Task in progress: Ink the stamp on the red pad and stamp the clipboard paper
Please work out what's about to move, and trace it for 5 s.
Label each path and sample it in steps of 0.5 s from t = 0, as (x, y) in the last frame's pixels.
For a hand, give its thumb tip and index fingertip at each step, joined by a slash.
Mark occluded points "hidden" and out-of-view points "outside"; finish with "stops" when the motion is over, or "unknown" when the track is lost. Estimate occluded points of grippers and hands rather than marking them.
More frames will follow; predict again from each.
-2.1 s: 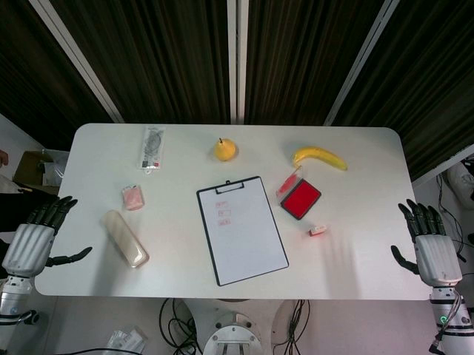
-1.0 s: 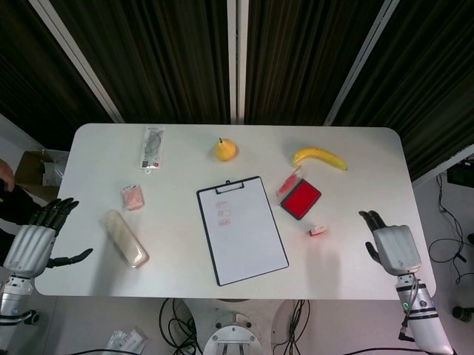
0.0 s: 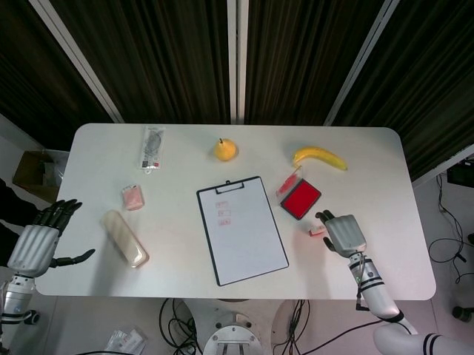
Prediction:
small white and red stamp: (318, 231) (318, 231) (318, 231) (317, 230) (317, 228) (317, 216) (315, 199) (309, 195) (309, 195) (308, 191) (286, 206)
right robot hand: (324, 238)/(316, 215) (318, 237)/(312, 218) (317, 235)/(313, 222) (316, 233)/(313, 223) (316, 231)/(313, 222) (315, 220)/(313, 211) (313, 203)/(310, 193) (307, 200)/(304, 190) (306, 199)/(304, 189) (305, 197)/(303, 186) (285, 210)/(281, 201)

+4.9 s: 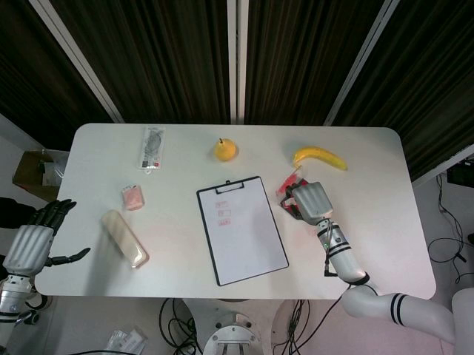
small white and red stamp: (293, 201) (258, 224) (234, 230) (231, 229) (230, 230) (229, 231) (232, 228) (256, 217) (301, 222) (319, 230) (318, 231)
left robot hand: (90, 248)/(76, 203) (84, 249)/(70, 203) (80, 248)/(64, 202) (77, 249)/(60, 203) (75, 249)/(58, 203) (74, 248)/(57, 203) (75, 249)/(58, 202) (80, 249)/(64, 203) (85, 250)/(70, 204) stops
right robot hand: (292, 206)/(288, 196) (258, 229)/(253, 219) (233, 234)/(227, 224) (230, 232)/(224, 223) (229, 234)/(222, 223) (228, 234)/(221, 224) (231, 232)/(225, 222) (254, 222)/(249, 212) (301, 226)/(297, 217) (318, 234)/(315, 225) (317, 234)/(314, 226)

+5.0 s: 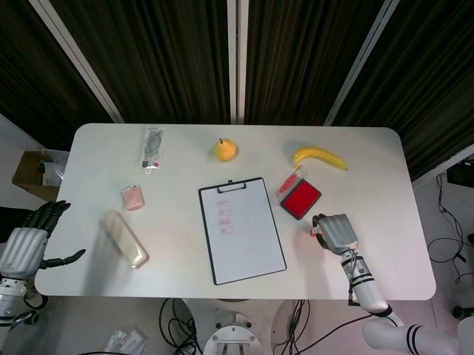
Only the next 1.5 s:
right robot hand: (317, 234)/(314, 226) (318, 234)/(314, 225) (324, 234)/(315, 209) (371, 234)/(372, 193)
human hand: outside (2, 183)/(11, 182) (2, 193)/(12, 192) outside

